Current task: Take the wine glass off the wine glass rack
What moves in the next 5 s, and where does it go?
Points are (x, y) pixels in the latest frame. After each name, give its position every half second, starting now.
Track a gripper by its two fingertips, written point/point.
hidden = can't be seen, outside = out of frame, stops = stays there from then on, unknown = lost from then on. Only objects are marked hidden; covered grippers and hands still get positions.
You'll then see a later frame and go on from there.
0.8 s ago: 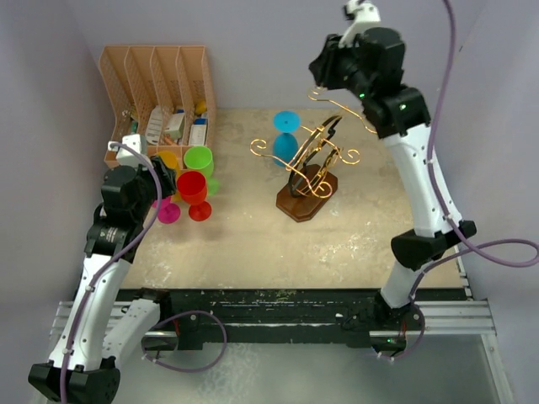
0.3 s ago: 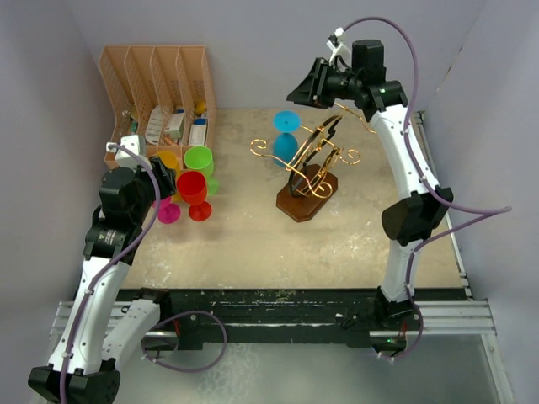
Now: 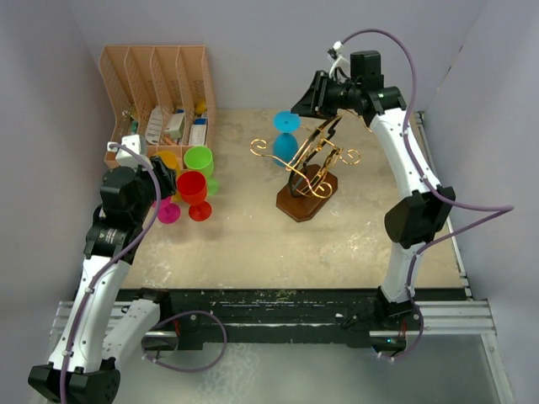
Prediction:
blue plastic wine glass: (286, 140) (286, 140) (286, 140) (286, 140) (282, 137) (287, 135) (291, 131) (292, 129) (293, 128) (301, 115) (309, 103)
robot's right gripper: (293, 110)/(299, 113) (297, 115)/(304, 117) (299, 114)/(306, 116) (296, 112)/(303, 113) (288, 116)/(294, 117) (286, 116)/(292, 117) (281, 114)/(286, 115) (281, 116)/(281, 116) (287, 114)/(287, 114) (297, 107)/(297, 107) (306, 90)/(306, 90)

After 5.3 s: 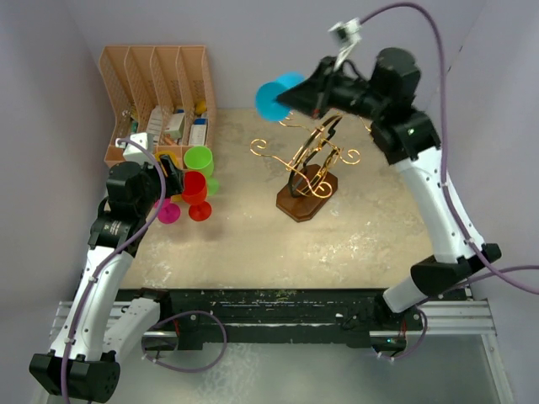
blue plastic wine glass: (285, 94) (283, 166) (268, 228) (247, 236) (233, 238) (225, 237) (216, 234) (197, 228) (180, 221) stops
robot's left gripper: (163, 174)/(182, 171) (161, 181)/(181, 177) (185, 177)/(201, 176) (204, 203)/(215, 202) (207, 218)/(217, 217) (209, 221)/(209, 221) (198, 222)/(198, 222) (174, 223)/(174, 223) (161, 214)/(161, 214) (152, 215)/(167, 209) (136, 193)/(164, 184)
robot's right gripper: (277, 98)/(277, 98) (289, 193)/(289, 193) (280, 252)/(280, 252) (262, 260)/(262, 260) (247, 263)/(247, 263) (246, 262)/(246, 262) (264, 266)/(261, 254) (259, 250)/(267, 230) (274, 230)/(289, 208) (277, 226)/(292, 205) (284, 198)/(304, 177)

